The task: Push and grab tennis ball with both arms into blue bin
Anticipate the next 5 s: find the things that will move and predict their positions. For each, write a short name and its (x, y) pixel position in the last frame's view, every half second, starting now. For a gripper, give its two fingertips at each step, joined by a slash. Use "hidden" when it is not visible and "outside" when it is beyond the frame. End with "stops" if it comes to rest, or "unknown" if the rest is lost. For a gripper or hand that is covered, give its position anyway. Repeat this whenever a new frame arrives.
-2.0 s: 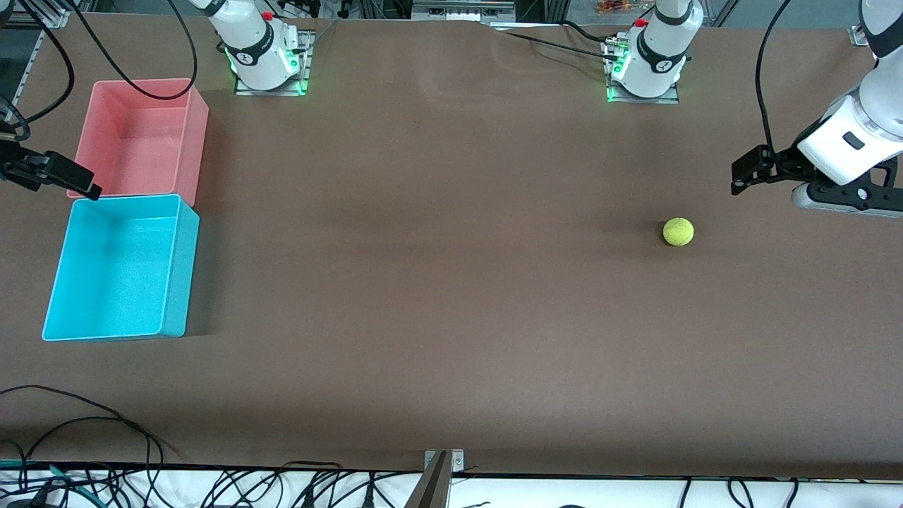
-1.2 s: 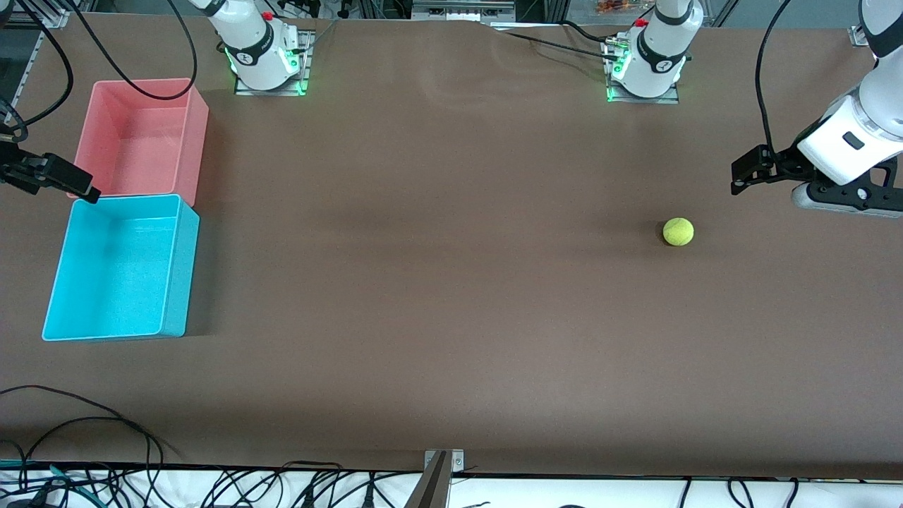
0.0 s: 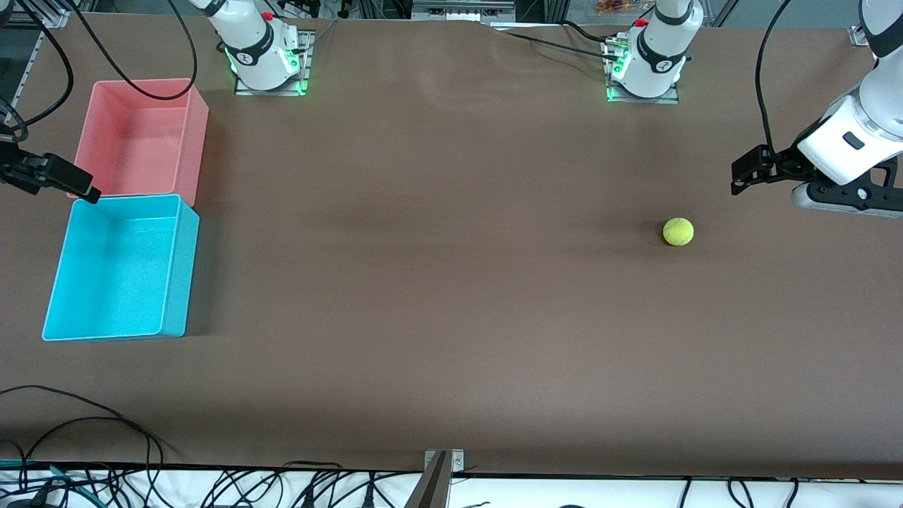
robot's left gripper: (735, 189)/(791, 195) (735, 189)/(791, 195) (735, 189)/(791, 195) (735, 189)/(791, 195) (735, 189)/(792, 195) (735, 188)/(792, 195) (735, 188)/(792, 194) (736, 188)/(792, 194) (752, 191)/(807, 195) (766, 196)/(816, 198) (800, 201)/(815, 200)

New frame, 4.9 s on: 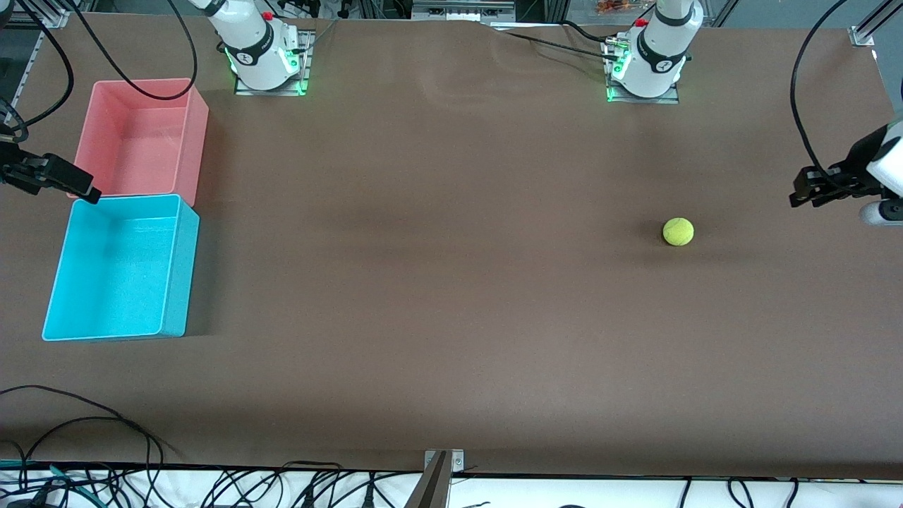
yellow tennis ball: (679, 231) (679, 231) (679, 231) (679, 231) (679, 231) (679, 231) (679, 231) (679, 231) (663, 229) (625, 222) (577, 212)
robot's left gripper: (790, 200)/(814, 200) (838, 201)/(838, 201) (826, 206)/(826, 206) (777, 230)/(777, 230) (746, 231)/(746, 230) (728, 233)/(728, 233) (709, 240)/(709, 239) (711, 241)/(711, 241) (700, 242)/(700, 242) (625, 242)/(625, 242) (574, 243)/(574, 242)

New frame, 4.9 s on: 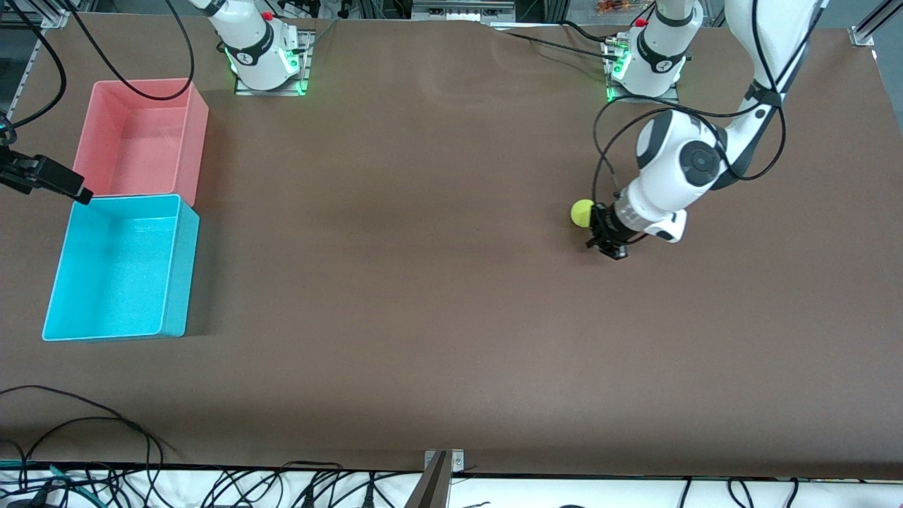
yellow tennis ball: (584, 213) (547, 206) (517, 199) (502, 189) (504, 190) (506, 191) (509, 193) stops
robot's left gripper: (587, 245)/(586, 245) (572, 237)/(572, 236) (602, 239)/(602, 238) (621, 241)/(621, 241) (659, 245)/(659, 244) (689, 258)/(698, 240) (704, 254)/(743, 233) (733, 249)/(781, 237) (739, 246)/(791, 246) (732, 245)/(786, 250) (736, 233)/(794, 242)
robot's right gripper: (33, 189)/(86, 198) (36, 191)/(89, 200) (69, 207)/(119, 215) (144, 221)/(192, 222) (243, 218)/(291, 209) (327, 204)/(367, 181) (438, 197)/(466, 168) (487, 214)/(511, 185) (507, 200)/(527, 171) (498, 208)/(514, 180) (507, 210)/(522, 183)

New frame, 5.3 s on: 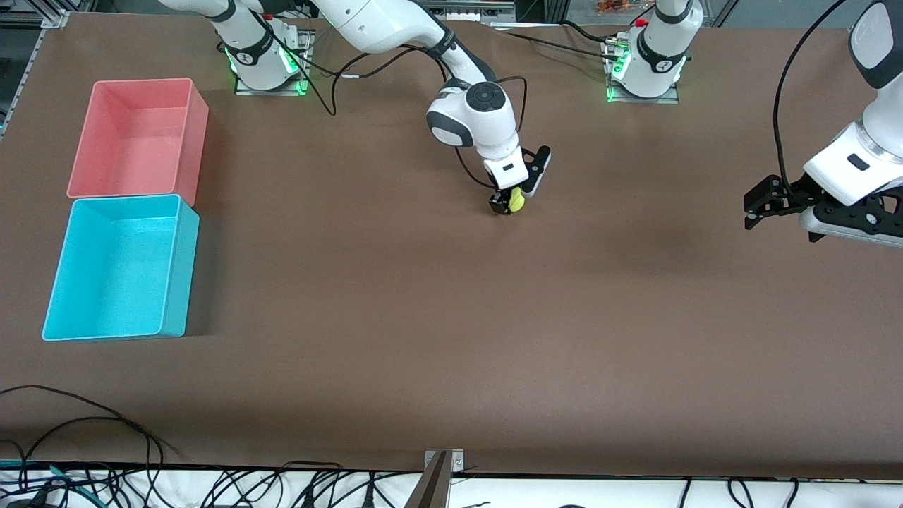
yellow tennis ball: (511, 199) (507, 200) (490, 198) (393, 222) (295, 246) (232, 259) (207, 260) (160, 267) (138, 265) (139, 252) (139, 237)
robot's left gripper: (749, 224)/(807, 236) (740, 219)/(797, 232) (739, 215)/(798, 228) (737, 211)/(797, 226) (730, 203)/(790, 219) (732, 197)/(792, 209) (730, 198)/(789, 210) (728, 200)/(787, 211) (725, 201)/(784, 212) stops
robot's right gripper: (507, 213)/(518, 192) (505, 215)/(515, 196) (486, 211)/(498, 191) (418, 214)/(438, 195) (287, 245)/(319, 233) (205, 257)/(240, 253) (192, 263)/(224, 256) (145, 264)/(179, 259) (114, 267)/(145, 269) (133, 247)/(162, 247) (130, 235)/(158, 234)

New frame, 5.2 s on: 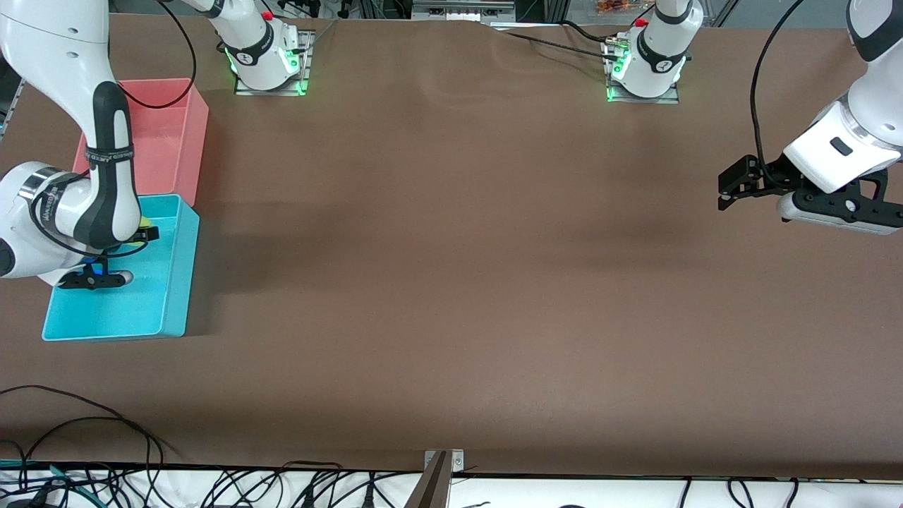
yellow tennis ball: (138, 231) hidden hidden hidden (164, 227) stops
robot's right gripper: (126, 231)/(154, 230) (133, 227)/(160, 226) (138, 226)/(165, 225) (135, 226)/(166, 225) (126, 230)/(165, 227) (94, 236)/(137, 234) (63, 253)/(114, 252) (46, 266)/(102, 266) (50, 260)/(105, 262) (47, 228)/(102, 234) (21, 186)/(81, 189)

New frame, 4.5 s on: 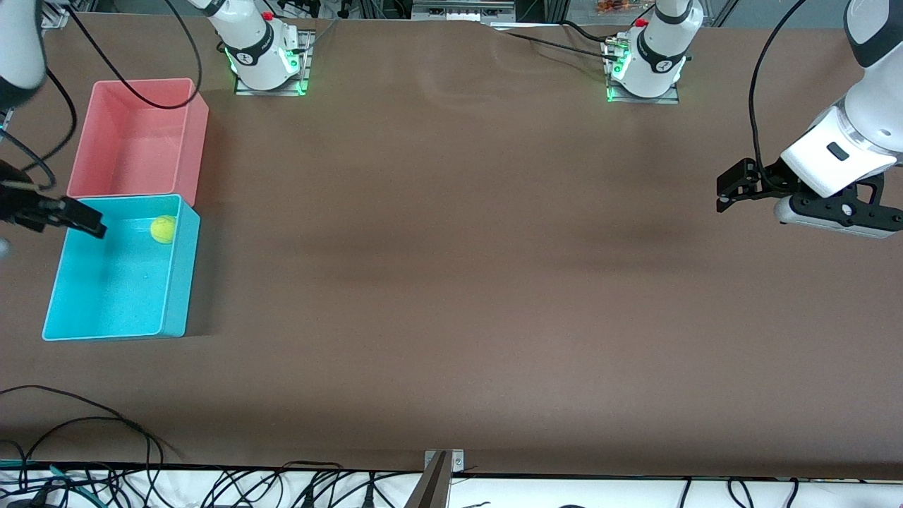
robot's right gripper: (44, 226)/(100, 232) (22, 186)/(81, 189) (33, 186)/(90, 188) (34, 189)/(92, 190) (41, 183)/(98, 185) stops

